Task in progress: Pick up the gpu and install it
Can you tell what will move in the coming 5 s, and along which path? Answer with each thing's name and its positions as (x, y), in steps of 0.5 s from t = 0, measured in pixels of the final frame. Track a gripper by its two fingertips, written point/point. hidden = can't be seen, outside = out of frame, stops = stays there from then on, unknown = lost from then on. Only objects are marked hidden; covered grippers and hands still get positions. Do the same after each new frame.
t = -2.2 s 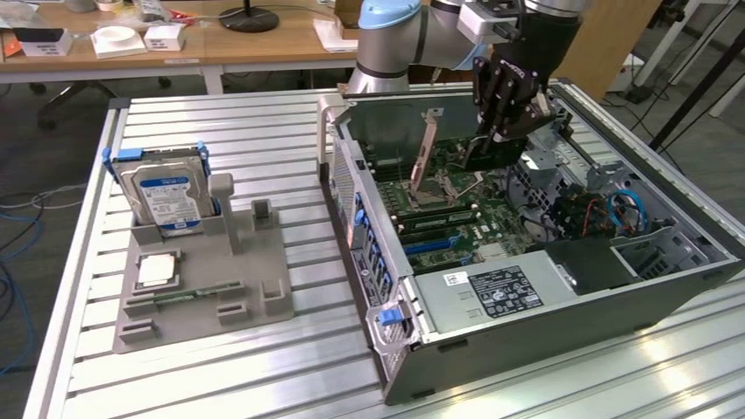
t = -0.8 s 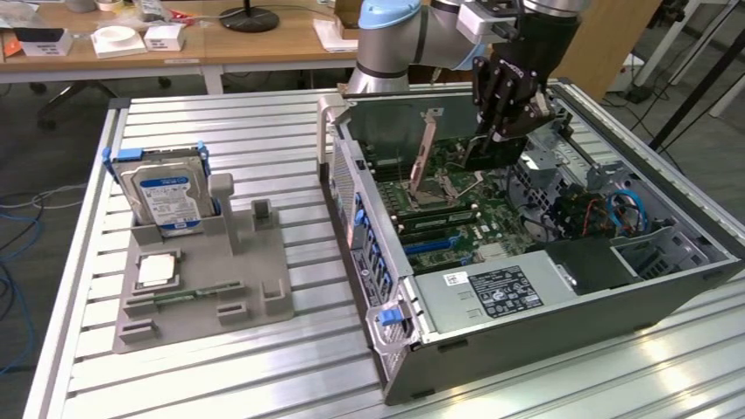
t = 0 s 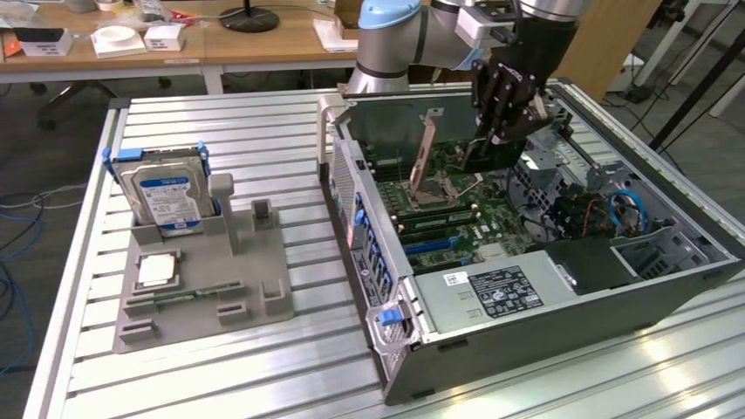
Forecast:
gripper: (480, 146)/(486, 154) (479, 149)/(485, 157) (478, 152)/(484, 160) (477, 153)/(484, 161) (477, 153)/(484, 161) (477, 154)/(483, 162) (477, 156)/(483, 164) (476, 158)/(482, 166) stops

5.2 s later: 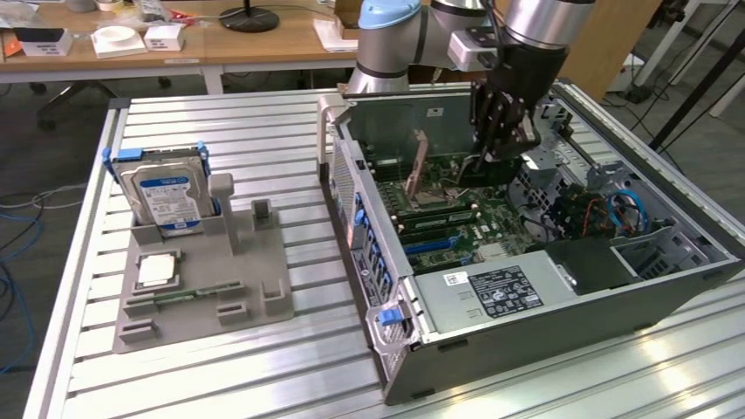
graphics card with metal bracket: (464, 163) (465, 165) (466, 166) (466, 168) (467, 171) (468, 175) (467, 179) (463, 183) (460, 186) stops
gripper: (476, 162)/(481, 170) (477, 163)/(482, 171) (477, 165)/(482, 173) (477, 166)/(483, 174) (478, 168)/(483, 177) (479, 172)/(484, 181) (479, 177)/(484, 185) (477, 180)/(482, 189) (474, 183)/(479, 192) stops

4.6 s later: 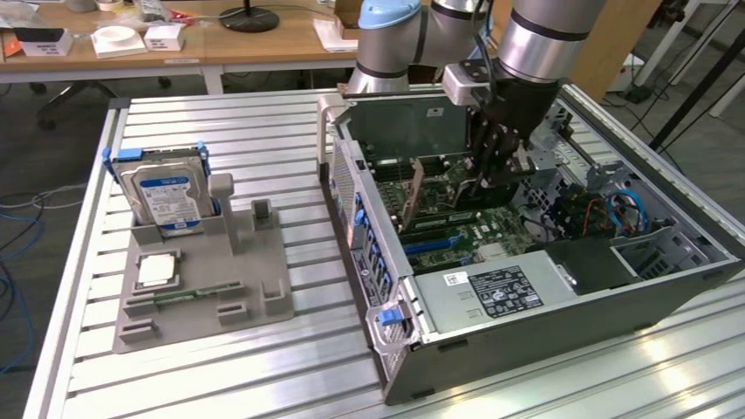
graphics card with metal bracket: (459, 189) (459, 190) (457, 193) (455, 196) (452, 199) (450, 202) (447, 206) (444, 209) (441, 213) (438, 217) (436, 219)
gripper: (472, 186)/(477, 195) (472, 187)/(477, 195) (471, 189)/(476, 197) (469, 191)/(474, 200) (465, 194)/(470, 203) (460, 198)/(465, 206) (458, 201)/(463, 210) (455, 205)/(460, 214) (452, 209)/(456, 217) (447, 212)/(451, 221) (443, 215)/(448, 223)

